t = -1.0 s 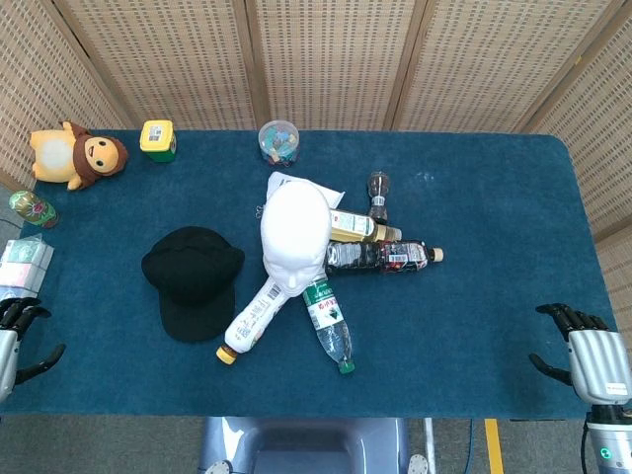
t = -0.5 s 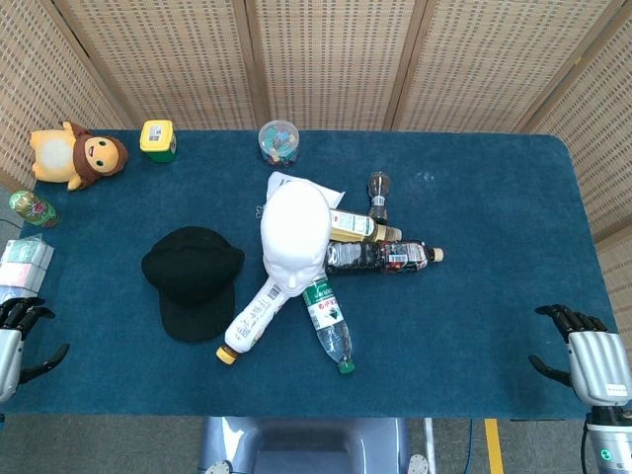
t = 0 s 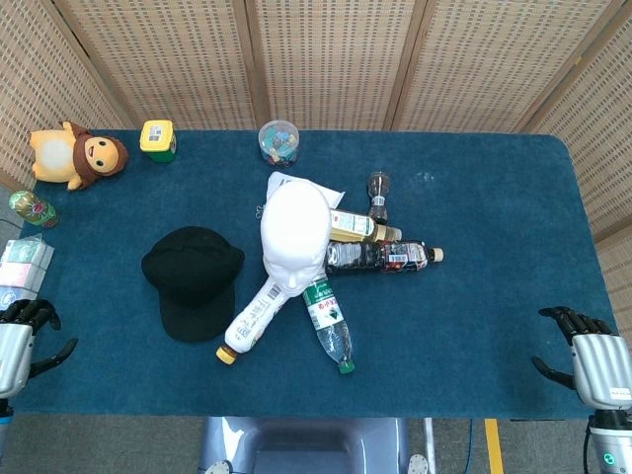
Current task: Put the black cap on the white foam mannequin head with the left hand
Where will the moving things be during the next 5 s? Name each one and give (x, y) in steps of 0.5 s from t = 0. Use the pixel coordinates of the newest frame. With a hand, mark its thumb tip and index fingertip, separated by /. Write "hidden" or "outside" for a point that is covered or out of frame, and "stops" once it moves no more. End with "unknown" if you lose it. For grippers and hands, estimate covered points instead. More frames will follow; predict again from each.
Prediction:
black cap: (194, 281) (194, 281) (194, 281) (194, 281) (194, 281) (195, 277) (195, 250) (193, 232) (190, 220) (187, 198) (215, 167)
left robot hand: (76, 339)/(58, 328) (126, 344)/(109, 337) (169, 349)/(156, 339) (187, 349)/(175, 334) (196, 344)/(184, 330) (203, 336)/(192, 323) (202, 301)/(191, 287) (190, 271)/(183, 251) (179, 256)/(174, 231) (170, 235)/(162, 204) (184, 213)/(180, 172)
right robot hand: (532, 358)/(539, 312) (536, 361)/(543, 315) (544, 365)/(553, 318) (550, 367)/(559, 321) (554, 369)/(565, 322) (559, 369)/(572, 322) (564, 369)/(579, 323) stops

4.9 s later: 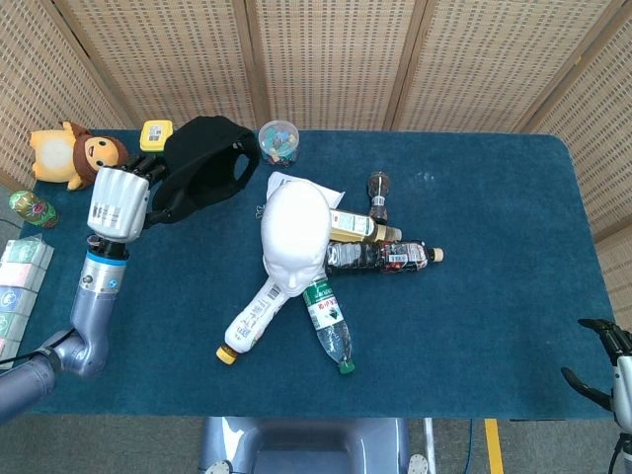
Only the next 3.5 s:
black cap: (202, 168) (267, 163) (294, 193) (296, 221) (291, 225) stops
left robot hand: (171, 214)/(166, 171) (237, 205)/(237, 179) (269, 235)/(275, 218) (274, 264)/(281, 250) (269, 263)/(276, 250) (260, 265)/(278, 241) (216, 268)/(235, 227) (144, 293)/(147, 247)
right robot hand: (562, 368)/(578, 321) (565, 370)/(582, 323) (568, 371)/(586, 324) (569, 372)/(587, 325) (570, 373)/(588, 326) (571, 373)/(590, 326) (567, 371)/(585, 323) (558, 365)/(572, 317)

